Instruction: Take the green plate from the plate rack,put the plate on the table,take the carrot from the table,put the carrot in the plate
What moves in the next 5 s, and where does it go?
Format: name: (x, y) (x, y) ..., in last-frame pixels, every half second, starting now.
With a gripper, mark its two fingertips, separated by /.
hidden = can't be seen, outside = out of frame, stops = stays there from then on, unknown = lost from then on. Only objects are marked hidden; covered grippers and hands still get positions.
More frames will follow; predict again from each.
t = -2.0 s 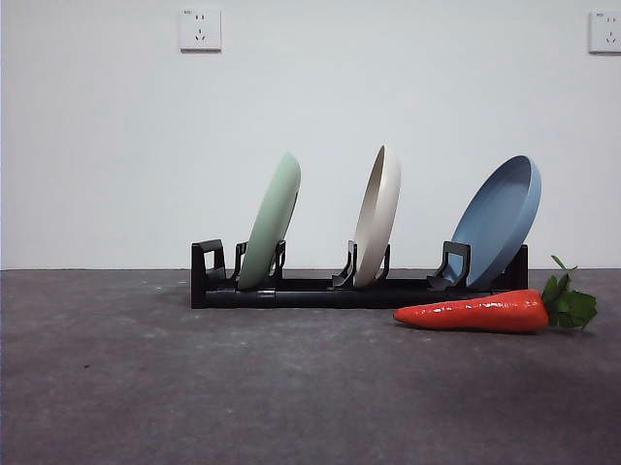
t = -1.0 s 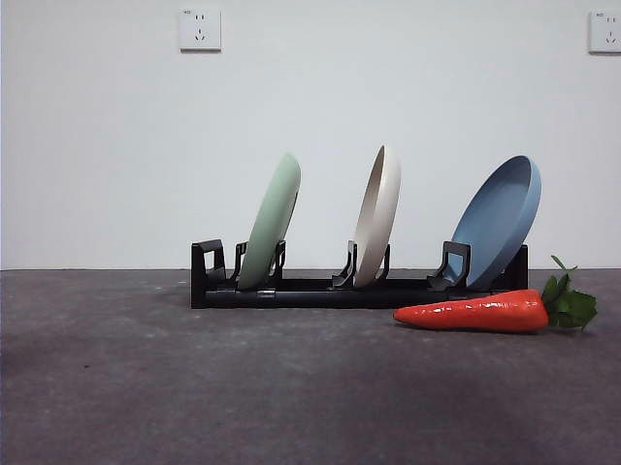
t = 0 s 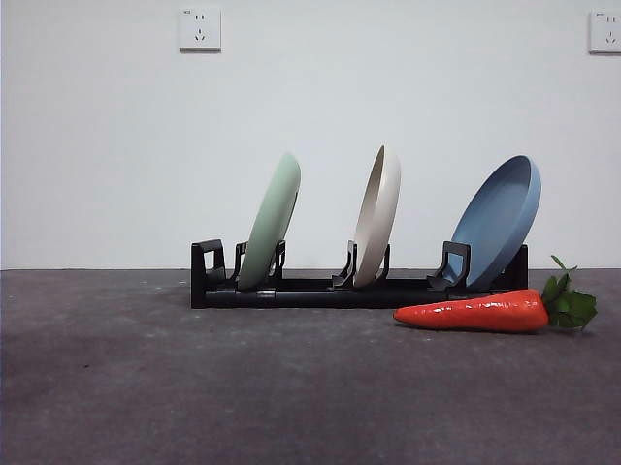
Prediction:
green plate: (271, 221) (271, 221) (271, 221) (271, 221) (271, 221) (271, 214) (263, 170) (228, 86) (268, 237) (282, 325) (288, 348)
left gripper: outside outside (209, 93)/(260, 62) (241, 149)/(295, 132) (268, 192)/(306, 187) (287, 183)/(294, 184) (278, 131)/(285, 132) (249, 48)/(256, 53) (282, 231)/(283, 240) (289, 342)/(290, 359) (310, 345)/(325, 383)

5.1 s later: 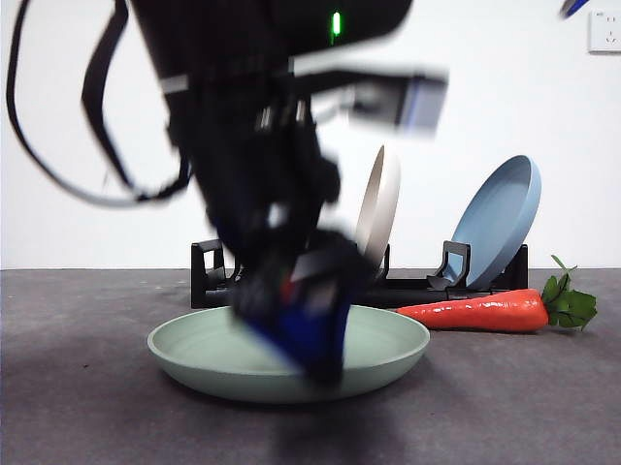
carrot with green leaves: (503, 310) (503, 310) (503, 311) (506, 299) (468, 258) (320, 297) (319, 322) (309, 330) (303, 332) stops
right gripper: (563, 16)/(619, 19) (484, 206)/(549, 207) (474, 314)/(516, 298) (479, 321)/(501, 308) (433, 279)/(462, 268) (275, 321)/(322, 310) (274, 350)/(325, 334) (262, 353)/(347, 335) (277, 204)/(350, 216) (442, 34)/(513, 105) outside

